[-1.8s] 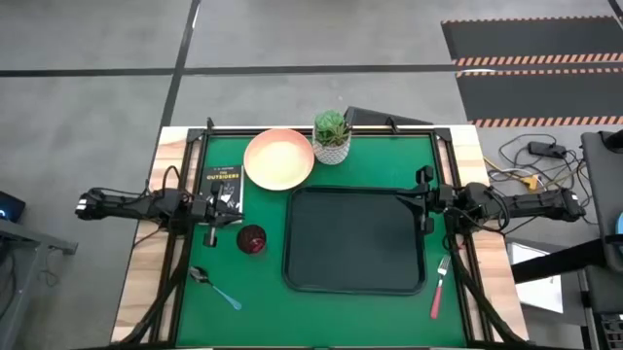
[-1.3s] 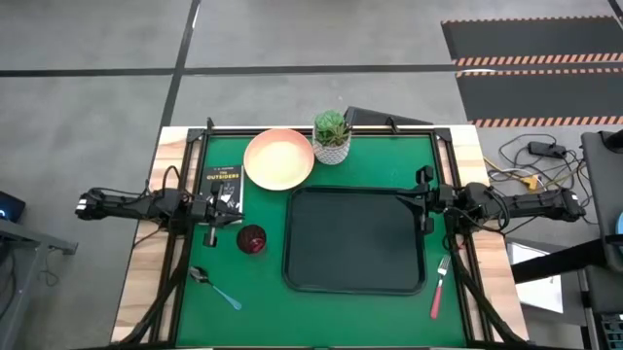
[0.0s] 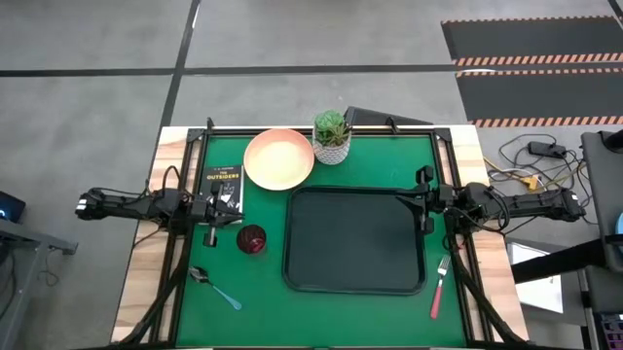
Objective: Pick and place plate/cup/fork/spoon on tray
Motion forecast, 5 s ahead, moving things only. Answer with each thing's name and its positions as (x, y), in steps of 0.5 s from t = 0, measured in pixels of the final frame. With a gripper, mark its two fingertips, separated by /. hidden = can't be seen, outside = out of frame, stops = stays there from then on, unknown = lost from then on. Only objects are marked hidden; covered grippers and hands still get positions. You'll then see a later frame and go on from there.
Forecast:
robot's left gripper: (247, 218)/(247, 218) (247, 218)/(247, 218) (247, 218)/(247, 218) (244, 212)/(244, 213) (238, 180)/(238, 180) (244, 176)/(244, 176) (271, 193)/(271, 193) (248, 224)/(248, 224) (247, 228)/(247, 228) (240, 226)/(243, 229) (237, 223)/(244, 230)

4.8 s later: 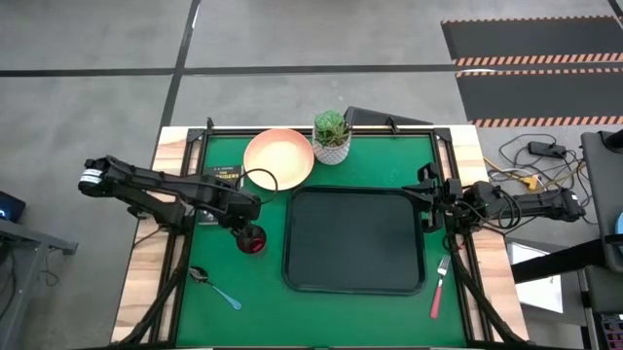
dark red cup: (251, 239) (251, 239) (252, 238) (266, 231) (296, 217) (307, 209) (305, 206) (303, 203) stops
robot's left gripper: (237, 223)/(243, 230) (241, 223)/(248, 230) (244, 227)/(246, 230) (255, 225)/(255, 225) (288, 205)/(288, 205) (298, 193)/(298, 193) (293, 192)/(293, 192) (293, 191)/(294, 192) (292, 188)/(294, 190) (288, 184)/(289, 187) (267, 185)/(268, 187)

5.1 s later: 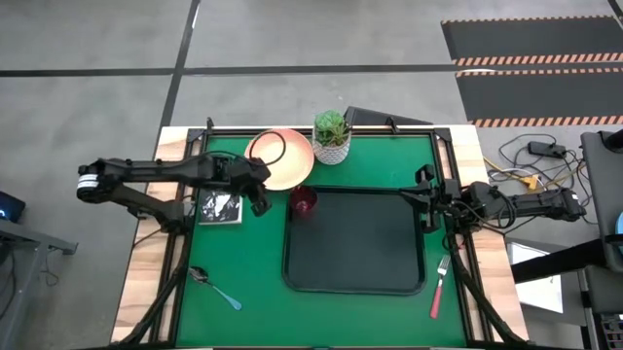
peach plate: (278, 158) (278, 158) (278, 158) (278, 158) (277, 158) (272, 154) (274, 144) (302, 149) (329, 167) (341, 193) (351, 223)
robot's left gripper: (265, 187)/(267, 189) (263, 194)/(264, 198) (270, 186)/(271, 194) (273, 183)/(274, 190) (272, 185)/(272, 192) (272, 186)/(272, 187) (276, 171)/(276, 171) (299, 181)/(299, 181) (326, 209)/(326, 209) (342, 230)/(342, 230) (345, 261)/(345, 261)
robot's right gripper: (400, 193)/(400, 191) (400, 194)/(400, 192) (400, 193)/(400, 192) (400, 192)/(399, 190) (399, 192)/(399, 190) (399, 192)/(399, 190) (399, 192)/(399, 190) (400, 192)/(400, 190) (411, 200)/(410, 198) (434, 217)/(433, 215) (459, 221)/(458, 219)

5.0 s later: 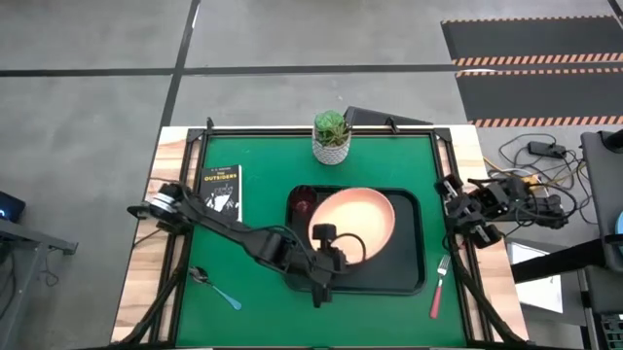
peach plate: (351, 226) (361, 230) (360, 225) (355, 228) (355, 229) (355, 232) (354, 236) (353, 239) (349, 246) stops
robot's left gripper: (347, 263)/(347, 263) (356, 265)/(356, 265) (359, 261)/(359, 261) (356, 263)/(356, 263) (357, 264)/(357, 264) (356, 267)/(356, 269) (355, 262)/(355, 267) (346, 264)/(346, 269) (346, 266)/(345, 271) (313, 253)/(312, 258) (294, 226)/(294, 232)
robot's right gripper: (460, 222)/(459, 220) (456, 224)/(454, 222) (455, 224)/(454, 222) (455, 224)/(453, 222) (455, 224)/(453, 222) (455, 224)/(453, 222) (455, 224)/(453, 222) (454, 224)/(453, 222) (445, 223)/(443, 221) (419, 213)/(417, 212) (396, 221)/(395, 220)

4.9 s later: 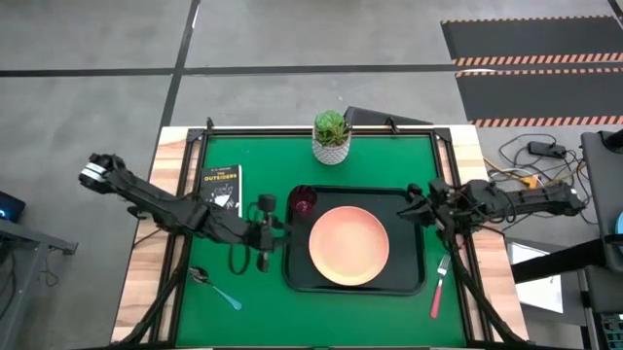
fork with pink handle: (439, 287) (439, 287) (439, 287) (439, 287) (439, 287) (440, 287) (443, 286) (446, 283) (437, 277) (414, 265) (402, 245)
robot's right gripper: (399, 216)/(398, 215) (389, 245)/(388, 245) (434, 285)/(434, 285) (438, 291)/(438, 291) (435, 292)/(443, 288) (434, 291)/(442, 287) (437, 290)/(440, 289) (442, 284)/(444, 283) (444, 279)/(445, 279) (416, 263)/(417, 263) (398, 238)/(399, 238)

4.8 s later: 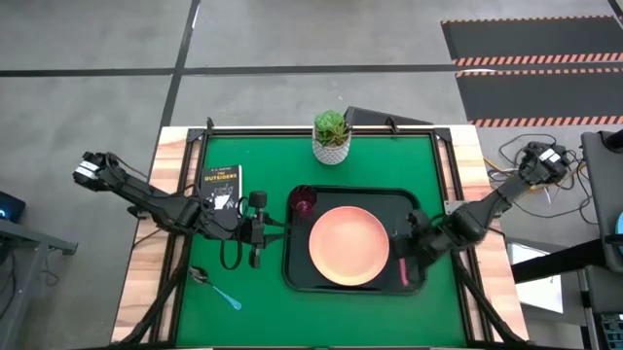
fork with pink handle: (400, 254) (406, 231) (405, 240) stops
robot's left gripper: (290, 227)/(289, 233) (290, 227)/(289, 233) (290, 227)/(289, 233) (290, 227)/(289, 233) (290, 227)/(289, 233) (290, 227)/(289, 233) (290, 227)/(289, 233) (281, 214)/(283, 219) (264, 256)/(265, 257) (235, 286)/(235, 286) (215, 296)/(215, 296)
robot's right gripper: (400, 250)/(400, 250) (401, 230)/(403, 230) (400, 238)/(401, 238) (396, 242)/(400, 241) (393, 248)/(399, 246) (394, 254)/(394, 254) (394, 254)/(394, 254) (387, 224)/(387, 224) (395, 186)/(395, 186) (390, 185)/(390, 185) (391, 179)/(391, 179)

